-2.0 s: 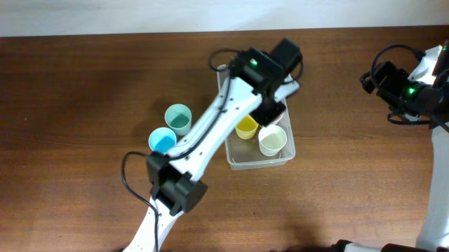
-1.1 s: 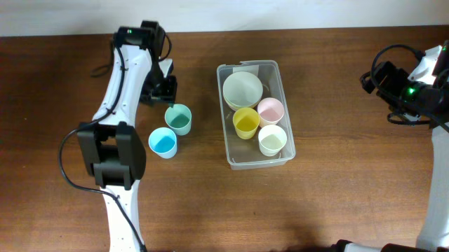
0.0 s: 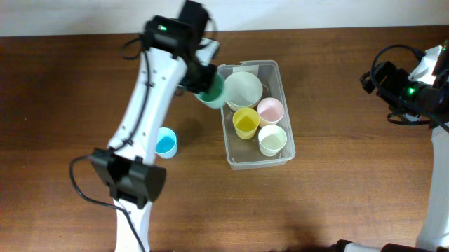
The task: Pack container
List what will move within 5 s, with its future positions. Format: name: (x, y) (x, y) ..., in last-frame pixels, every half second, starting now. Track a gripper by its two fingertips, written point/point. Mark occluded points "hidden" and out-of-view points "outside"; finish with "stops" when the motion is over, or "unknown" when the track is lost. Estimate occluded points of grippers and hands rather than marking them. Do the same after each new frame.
green cup: (210, 91) (222, 108) (233, 124) (243, 139) (245, 143) stops
blue cup: (163, 143) (163, 143) (163, 143) (163, 143) hidden hidden hidden (163, 143) (171, 117) (206, 102) (260, 93)
robot's left gripper: (204, 90)/(204, 90) (236, 108)/(236, 108) (229, 127)/(229, 127) (236, 134)/(236, 134) (241, 139)/(241, 139) (198, 113)/(211, 118) (125, 110)/(143, 109) (146, 149)/(160, 147) (156, 142)/(156, 142) (212, 98)/(212, 98) (247, 88)/(247, 88)

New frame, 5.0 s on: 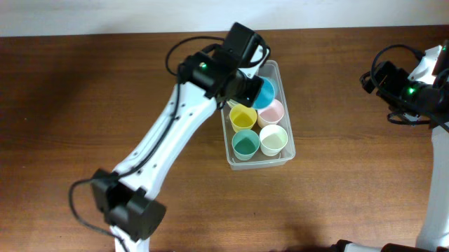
blue cup: (260, 93) (264, 104) (266, 106) (269, 108) stops
robot's left gripper: (247, 88)/(247, 88) (253, 99)/(253, 99) (235, 83)/(265, 100) (138, 51)/(179, 55) (108, 53)/(149, 51) stops
robot's right gripper: (362, 78)/(390, 100) (362, 78)/(390, 100) (362, 78)/(390, 100) (362, 78)/(390, 100) (362, 78)/(390, 100) (365, 80)/(396, 102) (383, 82)/(440, 88) (354, 142)/(403, 142) (316, 169)/(353, 165) (313, 171)/(348, 166) (313, 171)/(348, 166)

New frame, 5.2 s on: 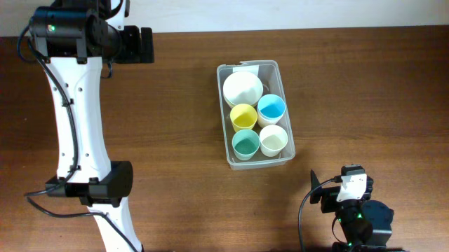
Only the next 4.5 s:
robot's left gripper: (108, 53)/(150, 51) (119, 15)/(162, 20) (95, 69)/(142, 80) (113, 136)/(153, 143) (121, 159)/(159, 165) stops

